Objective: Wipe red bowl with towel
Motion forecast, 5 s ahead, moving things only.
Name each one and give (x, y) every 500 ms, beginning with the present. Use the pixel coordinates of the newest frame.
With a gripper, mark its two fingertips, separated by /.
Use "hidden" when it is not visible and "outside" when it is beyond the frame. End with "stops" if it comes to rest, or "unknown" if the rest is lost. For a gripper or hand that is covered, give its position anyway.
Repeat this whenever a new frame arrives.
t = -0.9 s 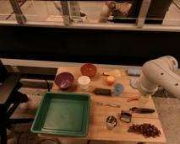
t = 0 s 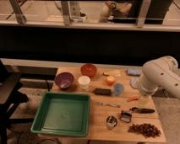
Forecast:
robot's right gripper: (140, 106)/(135, 86) (140, 106)/(135, 86) (140, 106)/(135, 86) (138, 105)/(134, 85) (137, 105)/(133, 86) (135, 105)/(132, 86) (134, 105)/(133, 87) (134, 105)/(133, 87) (134, 104)/(134, 87) (135, 103)/(134, 86) (136, 102)/(135, 85)

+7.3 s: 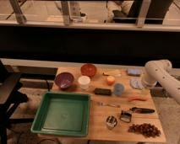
robot's right gripper: (141, 97)/(140, 82) (142, 96)/(141, 81) (142, 96)/(142, 81) (142, 95)/(143, 81) (143, 94)/(143, 80) (143, 94)/(144, 80) (144, 94)/(144, 80) (143, 89)/(144, 75) (141, 89)/(142, 75) (140, 89)/(140, 76) (140, 90)/(138, 77)

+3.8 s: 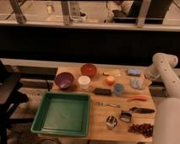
robot's right gripper: (142, 88)/(143, 75) (140, 89)/(141, 76) (140, 90)/(139, 76) (139, 91)/(137, 78) (138, 91)/(137, 78) (139, 91)/(137, 78) (138, 90)/(137, 79) (138, 90)/(137, 79) (138, 90)/(137, 79) (138, 90)/(137, 79) (138, 88)/(137, 81)

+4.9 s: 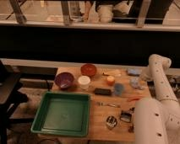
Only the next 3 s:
robot's right gripper: (138, 88)/(137, 81) (138, 89)/(137, 80) (139, 91)/(137, 78) (139, 91)/(137, 78) (139, 93)/(138, 80) (139, 90)/(139, 85) (140, 88)/(140, 87)

